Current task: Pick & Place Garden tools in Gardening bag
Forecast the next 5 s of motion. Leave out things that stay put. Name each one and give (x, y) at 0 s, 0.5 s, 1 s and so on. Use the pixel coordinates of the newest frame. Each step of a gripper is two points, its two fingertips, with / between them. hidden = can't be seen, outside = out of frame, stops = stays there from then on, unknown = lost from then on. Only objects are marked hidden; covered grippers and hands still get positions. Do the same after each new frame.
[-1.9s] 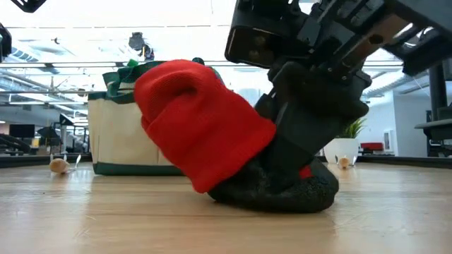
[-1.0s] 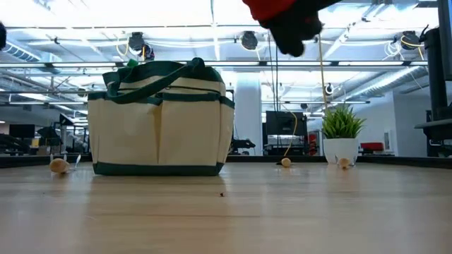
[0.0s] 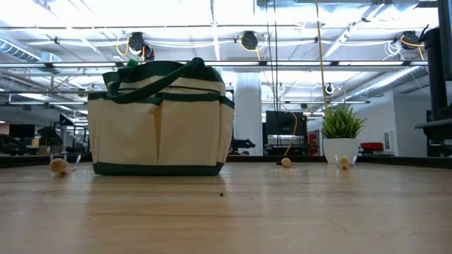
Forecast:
red and black gardening gloves: hidden hidden hidden hidden hidden hidden hidden (225, 0) (220, 5) (211, 12) (203, 20)
robot's left gripper: outside outside outside outside outside outside outside outside outside outside (207, 28)/(212, 24)

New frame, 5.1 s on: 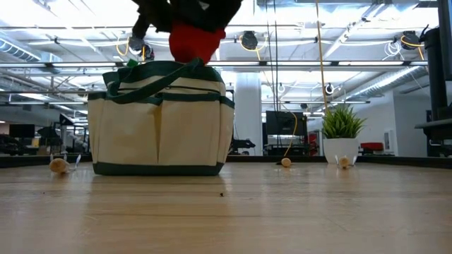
red and black gardening gloves: (201, 21) (201, 36) (201, 40) (202, 38) (205, 40) (206, 44) (207, 52) (209, 59) (208, 57) (204, 53) (203, 53)
robot's left gripper: (208, 35)/(213, 31) (203, 51)/(209, 48) (202, 53)/(209, 49) (202, 51)/(212, 46) (199, 55)/(217, 46) (199, 55)/(218, 45) (196, 63)/(212, 57) (200, 66)/(210, 62) (196, 59)/(202, 57) (186, 56)/(188, 50) (182, 53)/(184, 47)

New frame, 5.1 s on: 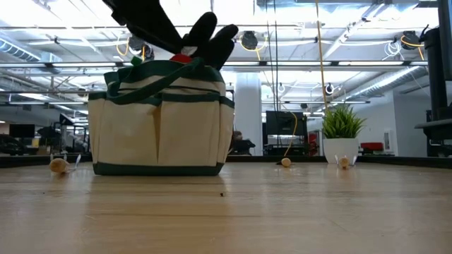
red and black gardening gloves: (203, 53) (207, 56) (209, 59) (212, 58) (214, 54) (203, 51) (198, 52) (201, 55) stops
robot's left gripper: (182, 54)/(185, 48) (195, 45)/(201, 34) (199, 67)/(208, 55) (208, 59)/(210, 57) (212, 42)/(212, 42) (195, 55)/(196, 54) (185, 50)/(186, 44) (174, 10)/outside (157, 30)/(162, 22) (105, 63)/(107, 53) (42, 74)/(47, 67)

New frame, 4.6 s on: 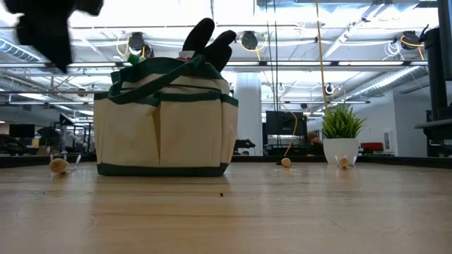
robot's left gripper: (67, 75)/(72, 66) (42, 72)/(48, 65) (35, 71)/(41, 64) outside outside outside outside outside outside outside outside
robot's right gripper: outside outside (316, 42)/(318, 47) (333, 82)/(336, 87) (332, 83)/(335, 88) (333, 83)/(336, 88) (334, 83)/(336, 89) (334, 83)/(336, 89) (331, 79)/(332, 85) (309, 43)/(309, 52) outside

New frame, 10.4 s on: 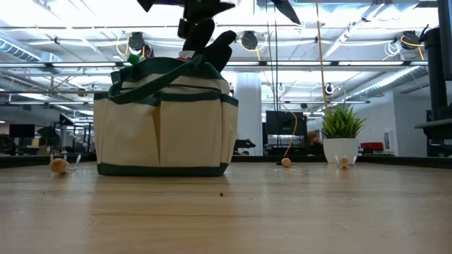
robot's left gripper: (232, 7)/outside (222, 32)/(225, 8) (183, 7)/outside (155, 13)/outside (151, 34)/(149, 12) (153, 31)/(150, 9) (152, 32)/(148, 10) (127, 33)/(121, 12) (117, 39)/(112, 19) (112, 41)/(106, 22) (95, 53)/(88, 33)
robot's right gripper: outside outside outside outside outside outside outside outside (155, 13)/(157, 17) (145, 46)/(147, 48) (143, 60)/(146, 62)

